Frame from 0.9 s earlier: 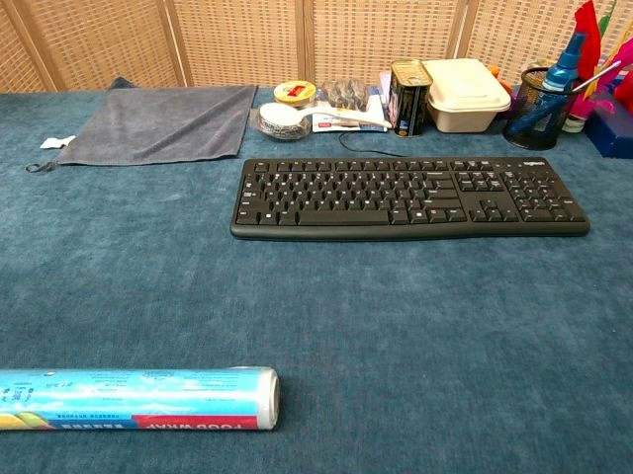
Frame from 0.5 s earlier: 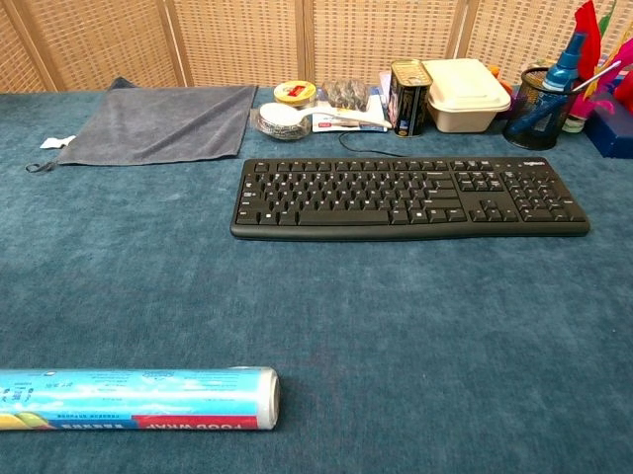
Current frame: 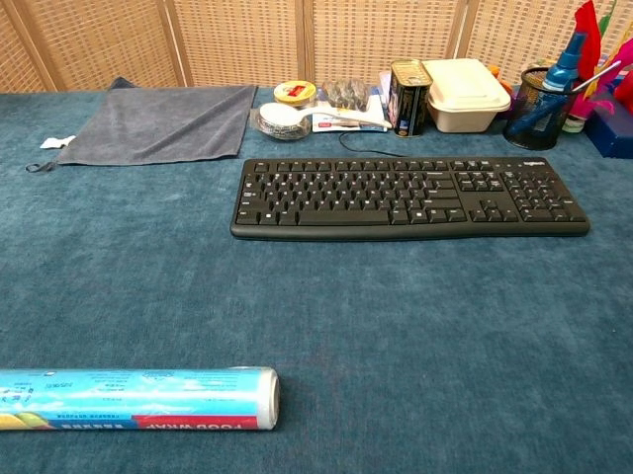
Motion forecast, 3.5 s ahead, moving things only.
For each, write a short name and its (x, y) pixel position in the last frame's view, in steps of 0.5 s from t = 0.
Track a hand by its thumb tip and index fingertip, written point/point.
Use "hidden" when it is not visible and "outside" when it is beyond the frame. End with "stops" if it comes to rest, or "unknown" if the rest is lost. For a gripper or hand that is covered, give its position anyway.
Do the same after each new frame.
five-fingered robot hand: outside (629, 175)/(555, 166) (624, 195)/(558, 188) (622, 210)/(560, 205) (624, 217)/(563, 213) (625, 219)/(565, 216) (630, 182)/(582, 170) outside

